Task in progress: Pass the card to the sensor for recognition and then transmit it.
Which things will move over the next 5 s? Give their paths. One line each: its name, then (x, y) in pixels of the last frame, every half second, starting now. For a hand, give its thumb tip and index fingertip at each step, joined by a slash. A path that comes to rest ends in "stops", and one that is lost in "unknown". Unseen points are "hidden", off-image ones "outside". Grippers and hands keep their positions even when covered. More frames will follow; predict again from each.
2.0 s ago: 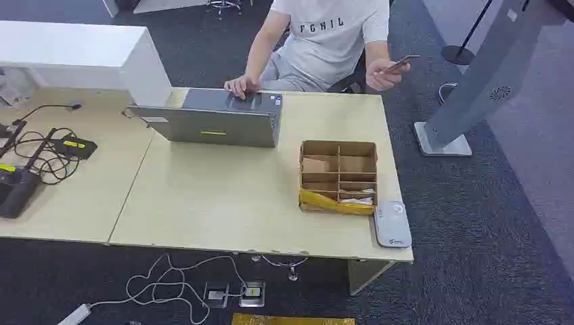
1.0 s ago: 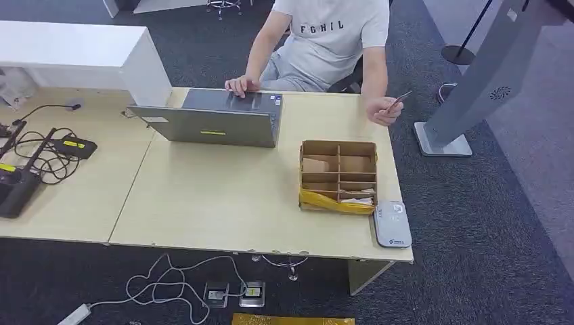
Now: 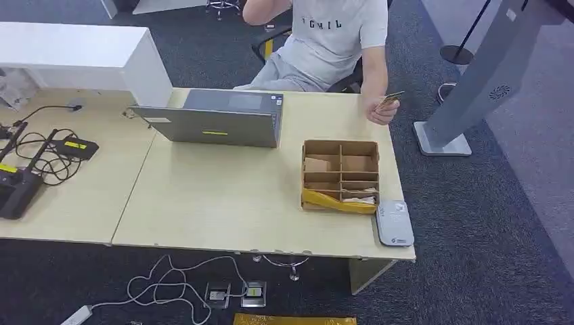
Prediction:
yellow patterned card: (391, 98) (399, 102) (400, 102) (396, 98) (391, 94) (389, 94) (395, 95) (417, 101) (439, 117) (446, 128) (445, 115)
human hand on the right: (385, 101)/(396, 103) (395, 103)/(401, 107) (396, 102)/(402, 107) (391, 100)/(399, 104) (387, 97)/(396, 101) (384, 97)/(395, 100) (391, 97)/(400, 100) (417, 98)/(419, 105) (442, 110)/(442, 115) (448, 120)/(455, 121) (450, 110)/(457, 118)
robot hand: outside outside outside outside outside outside (495, 101)/(532, 40) (479, 117)/(493, 47) (451, 131)/(458, 78) (444, 126)/(445, 96) (445, 121)/(445, 106)

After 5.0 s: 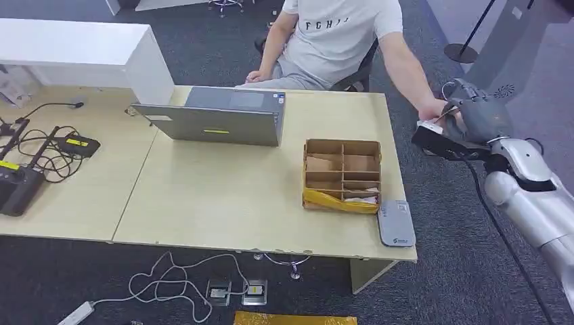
yellow patterned card: (445, 115) (440, 119) (435, 132) (441, 159) (437, 187) (417, 212) (401, 219) (395, 210) (432, 125) (430, 87) (413, 98)
human hand on the right: (450, 110)/(457, 118) (343, 76)/(337, 85) (317, 91)/(317, 100) (315, 91)/(316, 100) (314, 92)/(315, 101) (314, 92)/(315, 101) (314, 92)/(315, 101) (314, 92)/(314, 101) (338, 81)/(335, 91) (397, 87)/(410, 74) (391, 91)/(405, 93)
robot hand: (445, 121)/(445, 106) (441, 126)/(440, 111) (437, 137)/(430, 126) (443, 165)/(435, 153) (439, 193)/(435, 180) (420, 217)/(413, 206) (405, 225)/(397, 214) (398, 217)/(392, 204) (436, 130)/(430, 119) (437, 95)/(429, 83) (418, 105)/(411, 93)

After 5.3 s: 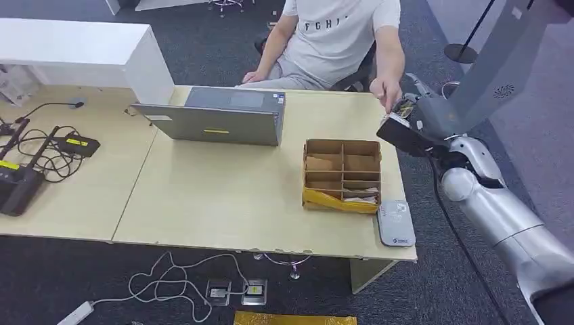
yellow patterned card: (402, 110) (346, 86) (321, 107) (318, 102) (315, 106) (313, 110) (314, 107) (316, 106) (317, 110) stops
human hand on the right: (378, 93)/(388, 110) (352, 83)/(354, 88) (317, 102)/(320, 110) (317, 99)/(322, 105) (316, 101)/(314, 109) (314, 102)/(309, 112) (314, 101)/(311, 109) (314, 102)/(316, 108) (313, 105)/(321, 110) (315, 106)/(317, 115) (316, 106)/(316, 117)
robot hand: (405, 116)/(399, 103) (418, 127)/(405, 81) (416, 130)/(413, 87) (417, 154)/(427, 98) (411, 174)/(416, 124) (400, 189)/(403, 141) (384, 202)/(387, 153) (371, 209)/(375, 159) (361, 211)/(365, 160) (360, 210)/(365, 160) (356, 208)/(362, 159)

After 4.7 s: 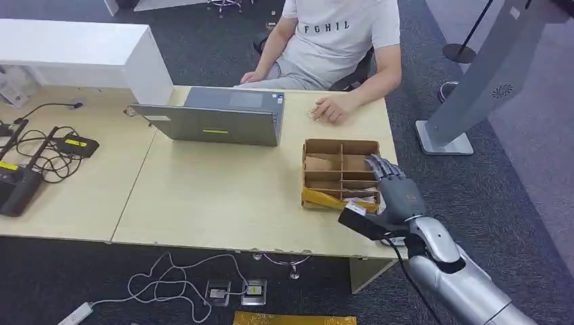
robot hand: (360, 209)/(365, 159) (353, 207)/(361, 159) (351, 204)/(360, 158) (351, 203)/(361, 156) (352, 203)/(363, 158) (352, 203)/(365, 159) (347, 204)/(359, 159) (347, 204)/(358, 159) (347, 206)/(358, 162) stops

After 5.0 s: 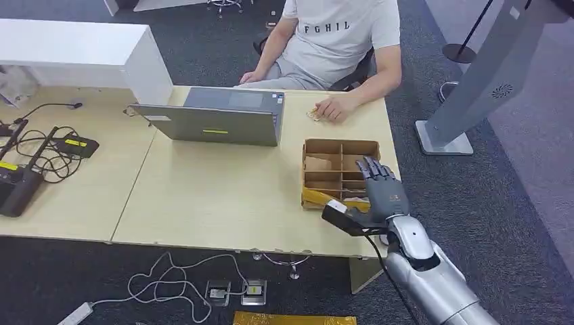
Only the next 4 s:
brown card: (360, 191) (360, 191) (361, 189) (361, 188) (361, 188) (370, 164) (379, 140) (383, 127) (383, 128)
human hand on the right: (317, 107)/(318, 116) (316, 107)/(318, 116) (317, 107)/(318, 115) (317, 106)/(319, 115) (317, 106)/(319, 115) (336, 99)/(342, 118) (355, 93)/(364, 121) (370, 100)/(382, 120) (376, 117)/(387, 117)
robot hand: (349, 209)/(356, 162) (356, 205)/(359, 167) (360, 196)/(361, 183) (361, 196)/(361, 182) (361, 195)/(362, 181) (371, 171)/(373, 156) (381, 147)/(383, 130) (387, 134)/(390, 115) (387, 135)/(391, 116)

